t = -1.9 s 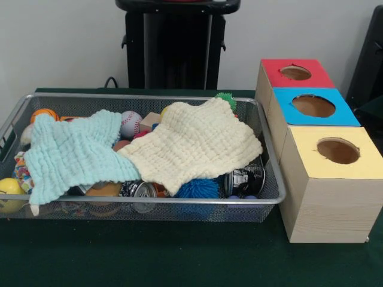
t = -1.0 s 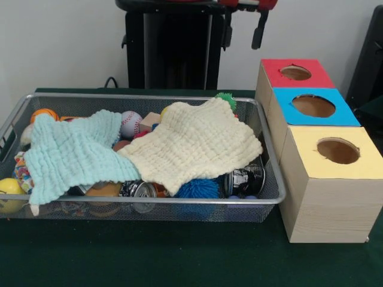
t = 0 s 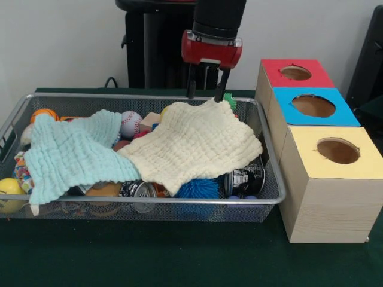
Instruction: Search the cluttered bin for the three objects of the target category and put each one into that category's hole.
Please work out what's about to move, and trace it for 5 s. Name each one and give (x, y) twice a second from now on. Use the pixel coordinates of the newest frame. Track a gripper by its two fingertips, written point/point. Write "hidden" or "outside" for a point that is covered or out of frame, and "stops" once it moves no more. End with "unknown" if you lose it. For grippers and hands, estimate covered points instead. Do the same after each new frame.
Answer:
cream cloth: (191, 143) (191, 143) (190, 144) (189, 146) (188, 151) (186, 153) (184, 150) (172, 139) (129, 114) (123, 104) (145, 96)
small green spiky ball: (224, 103) (224, 103) (223, 104) (220, 106) (216, 109) (212, 112) (210, 112) (203, 111) (197, 112) stops
gripper: (209, 101)/(188, 99) (186, 114)/(165, 111) (183, 121)/(164, 119) (181, 129)/(162, 128) (184, 139)/(164, 137) (177, 144)/(176, 144) (177, 137)/(177, 137) (138, 98)/(138, 98) (99, 69)/(99, 69) (105, 53)/(105, 53) (130, 37)/(130, 37)

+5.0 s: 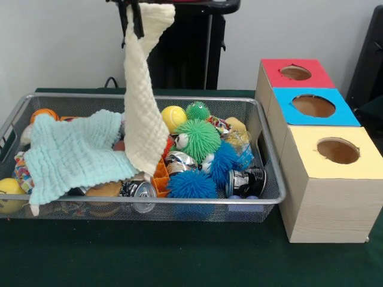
cream cloth: (145, 96) (145, 90) (146, 85) (189, 83) (221, 89) (232, 102) (219, 99) (181, 99) (166, 114) (168, 125) (169, 129)
gripper: (129, 38)/(129, 38) (135, 27)/(135, 27) (147, 13)/(147, 13) (197, 2)/(197, 2) (227, 26)/(227, 26) (237, 43)/(237, 43) (201, 42)/(201, 42) (150, 46)/(150, 46) (137, 74)/(137, 74) (186, 118)/(175, 120) (194, 126)/(174, 129)

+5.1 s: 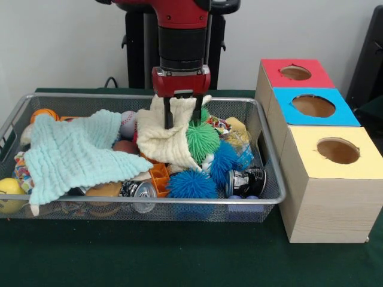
gripper: (191, 126)/(172, 129) (181, 127)/(160, 128) (195, 103)/(174, 104) (218, 69)/(196, 70) (226, 103)/(203, 104) (227, 130)/(206, 130) (224, 135)/(203, 136) (218, 139)/(197, 140) (227, 141)/(205, 142) (253, 141)/(231, 143) (266, 140)/(245, 141)

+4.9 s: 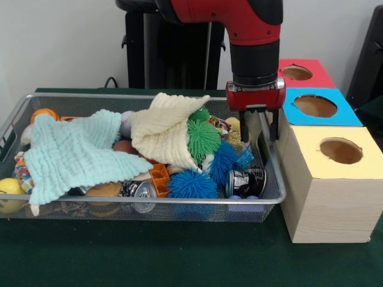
gripper: (268, 140)/(247, 141) (264, 141)/(243, 141) (263, 141)/(242, 141) (263, 141)/(242, 141) (260, 142)/(240, 143) (236, 149)/(216, 149) (225, 153)/(205, 152) (223, 155)/(203, 155) (225, 153)/(205, 153) (223, 126)/(202, 126) (223, 108)/(201, 108)

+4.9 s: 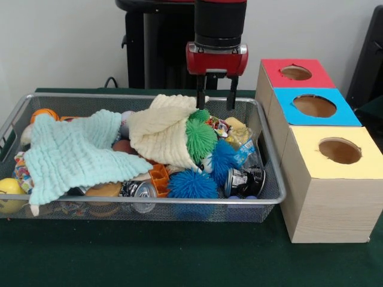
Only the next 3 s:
gripper: (223, 108)/(201, 108) (223, 117)/(201, 118) (238, 131)/(217, 132) (256, 129)/(235, 131) (265, 130)/(244, 132) (263, 133)/(243, 136) (262, 133)/(242, 135)

